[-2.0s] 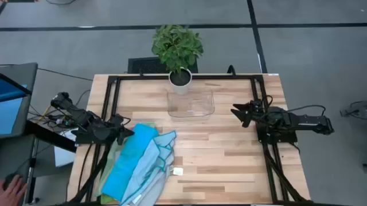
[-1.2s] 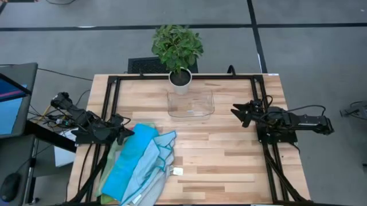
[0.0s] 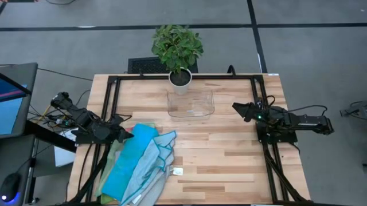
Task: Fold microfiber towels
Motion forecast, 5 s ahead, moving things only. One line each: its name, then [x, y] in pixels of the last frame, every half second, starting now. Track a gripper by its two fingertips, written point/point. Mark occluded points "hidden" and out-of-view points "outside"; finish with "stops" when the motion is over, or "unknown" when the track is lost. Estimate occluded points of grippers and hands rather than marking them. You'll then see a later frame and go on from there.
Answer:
robot's left gripper: [134, 136]/[134, 136] [135, 118]/[135, 118] [138, 113]/[138, 113] [132, 111]/[132, 111] [148, 150]/[143, 154] [138, 182]/[138, 189] [129, 197]/[132, 205] [123, 205]/outside [125, 198]/outside [126, 196]/[128, 203] [128, 197]/[129, 204]
robot's right gripper: [232, 106]/[233, 103] [233, 103]/[234, 103] [238, 100]/[235, 99] [226, 102]/[225, 96] [213, 137]/[213, 126] [212, 148]/[212, 136] [212, 148]/[211, 136] [210, 144]/[211, 132] stops

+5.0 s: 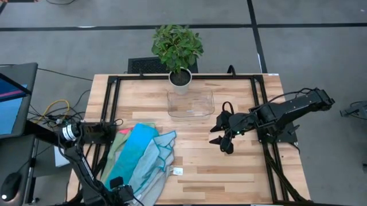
light blue microfiber towel: [150, 164] [150, 164] [150, 164] [150, 164] [150, 164] [150, 164] [150, 164] [150, 162] [151, 160] [164, 149] [178, 137]
robot's left gripper: [128, 197]/[129, 204] [128, 198]/[129, 202] [129, 200]/[129, 200] [129, 200]/[129, 200] [133, 197]/[133, 197] [134, 195]/[134, 195] [136, 194]/[136, 194] [135, 194]/[135, 194] [132, 197]/[132, 197] [137, 167]/[137, 167] [154, 139]/[154, 139]
robot's right gripper: [210, 143]/[211, 131] [210, 143]/[211, 131] [194, 145]/[194, 133] [174, 163]/[172, 150] [163, 174]/[161, 162] [161, 173]/[161, 161] [162, 169]/[161, 161] [163, 165]/[163, 163] [162, 154]/[162, 154] [187, 136]/[187, 136] [211, 130]/[211, 129]

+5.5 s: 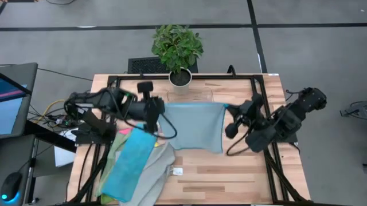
light blue microfiber towel: [192, 126] [195, 124] [198, 122] [198, 133] [197, 149] [197, 161] [197, 161] [195, 160] [192, 157] stops
robot's left gripper: [162, 103]/[162, 103] [165, 87]/[165, 87] [167, 110]/[167, 110] [163, 155]/[163, 155] [156, 182]/[156, 182] [171, 155]/[171, 155] [171, 148]/[171, 148] [175, 141]/[175, 141] [174, 133]/[173, 136] [165, 140]/[164, 148] [156, 145]/[159, 152]
robot's right gripper: [225, 103]/[225, 103] [230, 93]/[230, 93] [230, 110]/[230, 110] [227, 152]/[227, 152] [221, 183]/[221, 183] [229, 173]/[229, 173] [226, 166]/[226, 165] [227, 159]/[228, 159] [225, 157]/[229, 153] [216, 177]/[220, 169] [215, 178]/[221, 172]

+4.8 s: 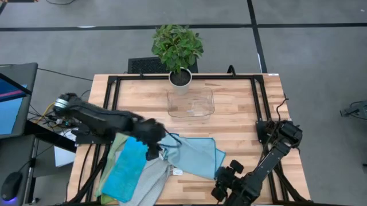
light blue microfiber towel: [191, 156] [191, 156] [191, 156] [191, 156] [191, 156] [191, 156] [191, 156] [191, 153] [193, 141] [195, 129] [196, 123]
robot's left gripper: [161, 140]/[162, 149] [156, 155]/[159, 162] [162, 158]/[165, 165] [161, 155]/[165, 162] [163, 154]/[167, 161] [162, 151]/[165, 157] [163, 155]/[163, 155] [163, 156]/[163, 156] [166, 143]/[166, 143] [161, 118]/[161, 118] [166, 114]/[166, 114]
robot's right gripper: [214, 178]/[219, 171] [218, 176]/[224, 172] [216, 169]/[222, 167] [208, 172]/[214, 169] [208, 173]/[214, 170] [208, 172]/[214, 169] [208, 171]/[213, 169] [210, 168]/[210, 168] [216, 147]/[216, 147] [230, 121]/[230, 121] [230, 114]/[230, 114]

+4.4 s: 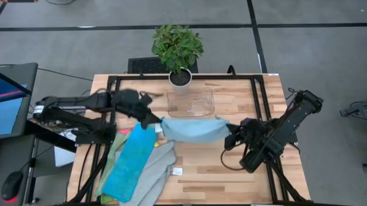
light blue microfiber towel: [194, 130] [196, 124] [201, 131] [205, 136] [205, 136] stops
robot's left gripper: [162, 121]/[162, 121] [165, 114]/[165, 114] [162, 118]/[163, 118] [170, 127]/[173, 131] [181, 140]/[185, 146] [184, 140]/[188, 146] [187, 141]/[188, 142] [184, 141]/[185, 142] [181, 139]/[188, 145] [183, 143]/[186, 145] [184, 149]/[184, 149]
robot's right gripper: [228, 123]/[228, 123] [230, 114]/[230, 114] [231, 127]/[231, 127] [234, 132]/[234, 132] [234, 131]/[234, 131] stops

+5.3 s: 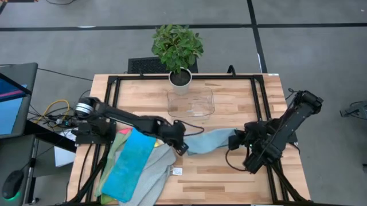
light blue microfiber towel: [208, 141] [204, 124] [202, 121] [202, 119] [201, 124] [201, 131] [200, 138] [201, 141] [204, 144] [208, 148] [208, 148]
robot's left gripper: [184, 143]/[184, 143] [176, 112]/[176, 112] [171, 115]/[171, 115] [170, 116]/[170, 116] [173, 103]/[173, 103] [165, 125]/[165, 125] [166, 136]/[167, 137] [168, 136]/[172, 139] [170, 143]/[173, 147] [174, 145]/[177, 150] [181, 116]/[184, 119]
robot's right gripper: [235, 130]/[236, 130] [234, 112]/[234, 112] [237, 107]/[237, 107] [236, 109]/[237, 109] [235, 104]/[235, 104] [232, 130]/[233, 130] [229, 148]/[230, 148] [230, 150]/[230, 150] [230, 156]/[231, 156] [240, 170]/[246, 167] [239, 139]/[247, 135]

